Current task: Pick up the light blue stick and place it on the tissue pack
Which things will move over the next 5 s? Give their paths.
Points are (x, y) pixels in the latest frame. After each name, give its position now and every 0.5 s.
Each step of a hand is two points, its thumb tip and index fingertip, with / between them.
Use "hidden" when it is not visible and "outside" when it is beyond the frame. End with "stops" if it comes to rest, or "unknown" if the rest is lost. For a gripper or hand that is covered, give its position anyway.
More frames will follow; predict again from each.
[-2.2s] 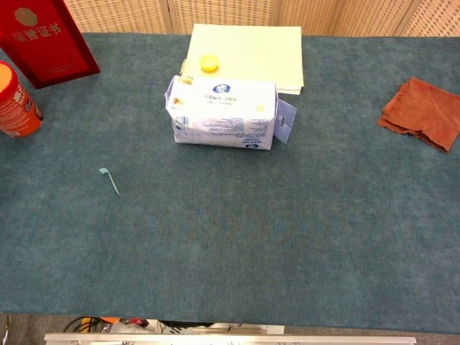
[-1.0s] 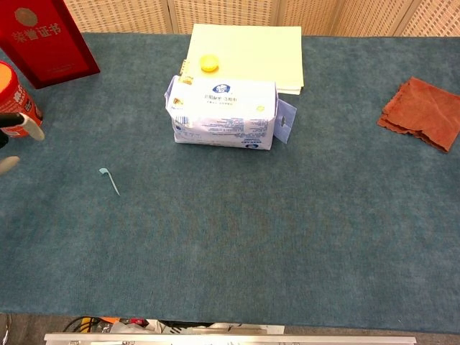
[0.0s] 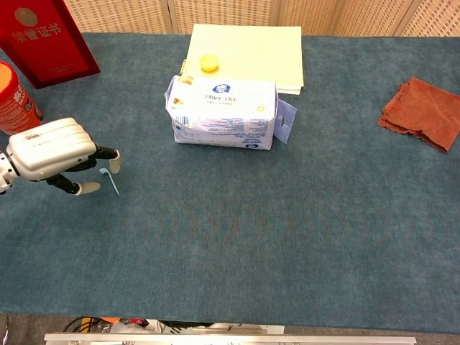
light blue stick: (110, 180) (110, 180) (110, 180) (111, 180) (112, 179) (109, 178) (106, 179) (110, 162) (132, 133) (172, 110) (203, 104)
left robot hand: (100, 185)/(115, 172) (107, 188)/(120, 178) (109, 189)/(117, 180) (113, 188)/(116, 182) (116, 185)/(117, 182) (113, 183)/(114, 181) (114, 183)/(115, 181) (118, 166)/(119, 164) (140, 136)/(141, 133) (181, 114)/(181, 110) (210, 106)/(210, 102)

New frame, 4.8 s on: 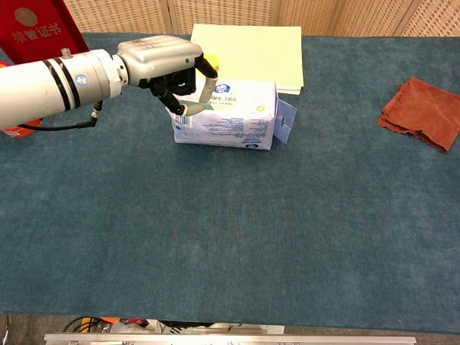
light blue stick: (195, 104) (214, 103) (219, 103) (219, 104) (219, 104) (219, 104) (219, 104) (219, 104) (219, 104) (219, 104) (211, 105)
left robot hand: (203, 107)/(203, 103) (221, 104)/(220, 100) (222, 101)/(230, 96) (213, 85)/(228, 73) (164, 69)/(180, 49) (66, 83)/(80, 51) (0, 99)/(11, 58) (0, 101)/(5, 60) (0, 100)/(9, 60) (0, 98)/(6, 58) (0, 98)/(5, 57)
right robot hand: outside outside outside outside outside outside (370, 62)/(314, 49) (300, 71)/(259, 66) (247, 86)/(217, 88) (237, 95)/(210, 98) (221, 99)/(195, 102)

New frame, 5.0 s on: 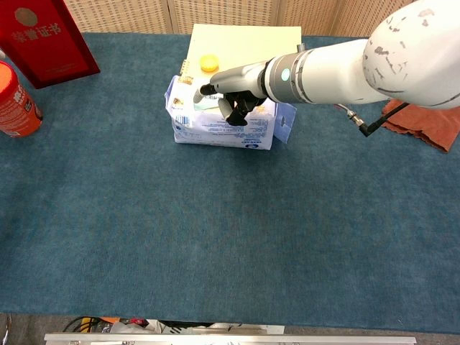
right robot hand: (221, 99)/(195, 102) (218, 103)/(192, 106) (213, 106)/(187, 108) (210, 108)/(184, 111) (213, 102)/(187, 105) (213, 104)/(187, 107) (216, 108)/(191, 111) (215, 107)/(190, 109) (222, 104)/(196, 107) stops

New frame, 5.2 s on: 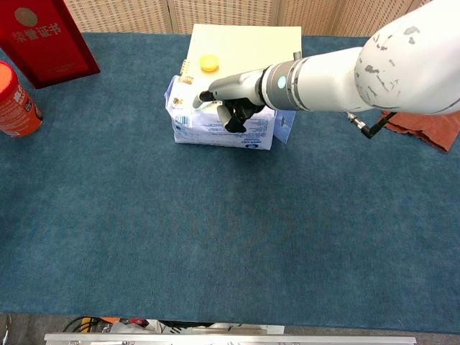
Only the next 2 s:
right robot hand: (220, 106)/(194, 108) (218, 112)/(193, 114) (222, 109)/(195, 111) (309, 79)/(276, 63) (415, 51)/(377, 14)

